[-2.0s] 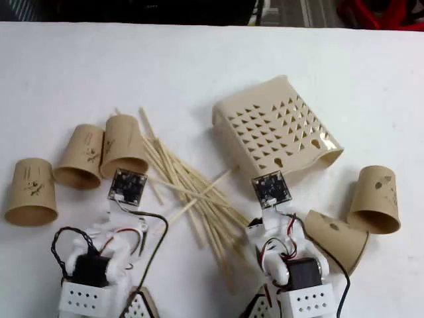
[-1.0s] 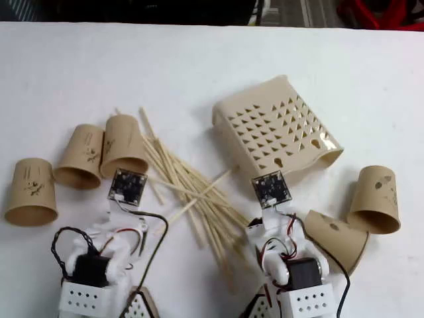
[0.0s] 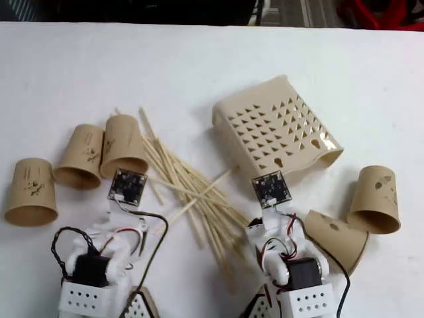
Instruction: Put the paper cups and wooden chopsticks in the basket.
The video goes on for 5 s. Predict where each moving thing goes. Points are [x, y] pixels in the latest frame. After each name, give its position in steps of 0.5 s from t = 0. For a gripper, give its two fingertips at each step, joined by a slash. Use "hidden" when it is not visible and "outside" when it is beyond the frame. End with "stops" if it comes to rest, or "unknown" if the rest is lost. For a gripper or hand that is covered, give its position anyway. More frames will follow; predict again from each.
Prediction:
beige plastic basket: [275, 134] [275, 134] [275, 134] [275, 134] [275, 134] [271, 131] [267, 124] [265, 132] [260, 148] [259, 148] [257, 144]
brown paper cup: [32, 192] [32, 192] [32, 192] [32, 192] [32, 192] [32, 192] [32, 192] [30, 192] [25, 193] [18, 195] [18, 195]
brown paper cup: [80, 156] [80, 156] [80, 156] [80, 156] [80, 156] [80, 156] [79, 156] [77, 156] [72, 156] [68, 156] [68, 156]
brown paper cup: [124, 147] [124, 147] [124, 147] [124, 147] [124, 147] [124, 148] [123, 148] [120, 148] [114, 151] [110, 155] [110, 155]
right gripper: [262, 224]/[270, 222] [267, 220]/[281, 215] [293, 204]/[323, 183] [310, 176]/[346, 152] [312, 170]/[340, 145] [308, 162]/[332, 140] [300, 150]/[320, 134] [294, 134]/[317, 116] [284, 140]/[315, 117] [275, 161]/[311, 139] [276, 156]/[306, 134]

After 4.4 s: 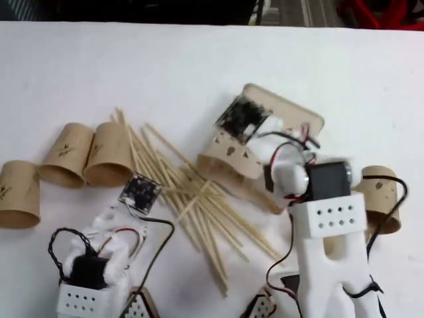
beige plastic basket: [260, 148] [257, 145] [255, 141] [253, 136] [251, 130] [248, 123] [252, 117] [258, 113] [255, 114] [257, 113] [258, 113]
right gripper: [275, 162]/[311, 140] [276, 157]/[307, 135] [277, 151]/[303, 129] [278, 145]/[299, 123] [275, 136]/[296, 115] [272, 126]/[293, 107] [277, 115]/[306, 90] [276, 110]/[317, 80] [258, 111]/[288, 91] [258, 111]/[284, 93] [252, 123]/[280, 103]

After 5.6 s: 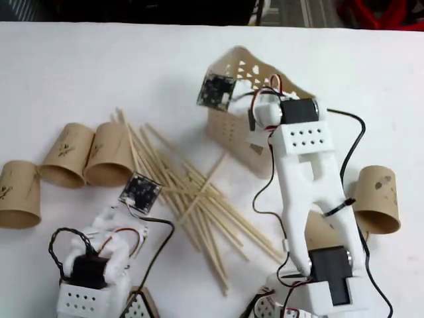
brown paper cup: [375, 200] [375, 200] [375, 200] hidden [375, 200] [374, 200] [381, 190] [386, 183] stops
left gripper: [123, 224]/[129, 228] [123, 224]/[129, 228] [123, 224]/[129, 228] [123, 224]/[129, 228] [123, 224]/[129, 228] [123, 224]/[129, 228] [122, 223]/[128, 228] [94, 213]/[109, 228] [50, 197]/[78, 228] [8, 199]/[44, 229] [3, 202]/[30, 224]
right gripper: [256, 130]/[273, 109] [260, 130]/[279, 109] [275, 141]/[298, 115] [321, 173]/[348, 149] [356, 204]/[384, 184] [365, 213]/[390, 195] [375, 205]/[394, 191] [381, 200]/[398, 187] stops

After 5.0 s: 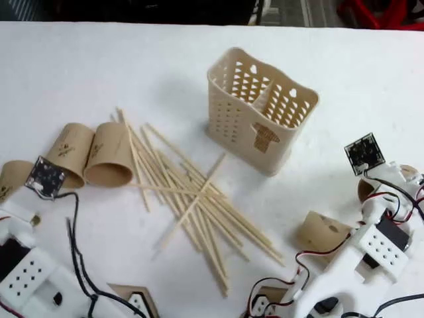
brown paper cup: [17, 195] [21, 191] [27, 193] [55, 189] [117, 166] [200, 127] [252, 112] [275, 106] [282, 107] stops
brown paper cup: [68, 156] [68, 156] [69, 155] [85, 160] hidden hidden [74, 166] stops
brown paper cup: [110, 155] [110, 155] [111, 155] [124, 148] hidden hidden [118, 148] stops
brown paper cup: [388, 185] [387, 185] [387, 185] [386, 187] [385, 189] [382, 192] [382, 193] [382, 193] [383, 193] [388, 183] [385, 151]
left gripper: [3, 202]/[30, 224] [13, 200]/[36, 219] [24, 201]/[37, 214] [41, 195]/[51, 203] [88, 174]/[99, 182] [160, 133]/[172, 141] [220, 109]/[230, 117] [247, 96]/[259, 105] [254, 88]/[269, 100] [221, 75]/[245, 91] [111, 76]/[143, 84]
right gripper: [382, 199]/[398, 187] [382, 199]/[398, 187] [382, 199]/[398, 187] [381, 200]/[397, 188] [381, 201]/[397, 189] [379, 203]/[395, 191] [379, 203]/[395, 191] [379, 204]/[395, 192] [380, 204]/[396, 192] [384, 196]/[399, 187] [385, 168]/[399, 165]

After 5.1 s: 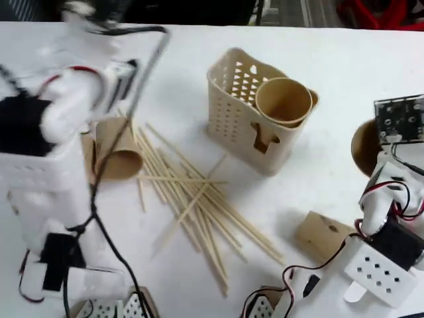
brown paper cup: [384, 144] [339, 107] [295, 88] [286, 87] [284, 96] [284, 103] stops
brown paper cup: [333, 242] [333, 242] [333, 242] [333, 242] [333, 242] [333, 242] [333, 242] [333, 242] [329, 240] [323, 229] [334, 211]
left gripper: [89, 76]/[123, 83] [32, 111]/[68, 115] [21, 136]/[55, 141] [27, 148]/[61, 153] [28, 150]/[62, 155] [31, 152]/[64, 157] [36, 154]/[69, 160] [36, 154]/[69, 160] [36, 154]/[69, 160] [37, 154]/[69, 161] [39, 154]/[69, 166]
right gripper: [386, 162]/[399, 160] [350, 126]/[363, 126] [315, 98]/[329, 99] [312, 96]/[329, 98] [325, 123]/[350, 127] [338, 154]/[370, 161] [350, 202]/[377, 214] [351, 236]/[370, 253] [340, 239]/[358, 257] [334, 236]/[346, 248] [340, 228]/[350, 235]

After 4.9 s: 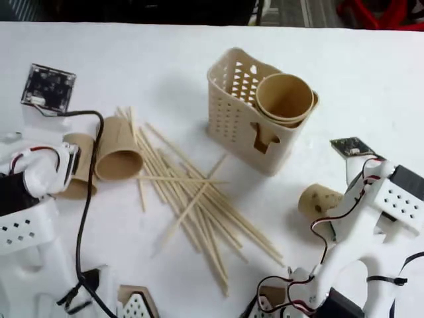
brown paper cup: [74, 166] [75, 166] [77, 163] [79, 160] [83, 146] [87, 129] [152, 116] [233, 105] [272, 106] [279, 103] [293, 96]
left gripper: [38, 154]/[70, 164] [40, 156]/[64, 178] [48, 158]/[69, 178] [55, 161]/[73, 178] [60, 157]/[74, 168] [63, 150]/[74, 156] [124, 135]/[133, 141] [199, 118]/[208, 125] [237, 112]/[246, 121] [243, 102]/[252, 111] [257, 85]/[266, 94]

